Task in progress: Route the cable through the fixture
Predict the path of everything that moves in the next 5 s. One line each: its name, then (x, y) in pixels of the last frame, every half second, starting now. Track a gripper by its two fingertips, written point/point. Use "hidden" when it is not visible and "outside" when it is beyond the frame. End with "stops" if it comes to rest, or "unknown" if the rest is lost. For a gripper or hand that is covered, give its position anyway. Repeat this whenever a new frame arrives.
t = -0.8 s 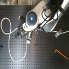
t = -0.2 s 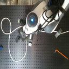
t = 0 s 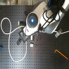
robot's right gripper: (33, 28)/(34, 28) (33, 28)/(34, 28) (34, 28)/(34, 27) (34, 28)/(34, 27) (33, 28)/(33, 27) (32, 29)/(32, 28) (34, 29)/(34, 28) (33, 28)/(33, 27) (33, 28)/(33, 28) (34, 29)/(34, 28) (34, 28)/(34, 27)

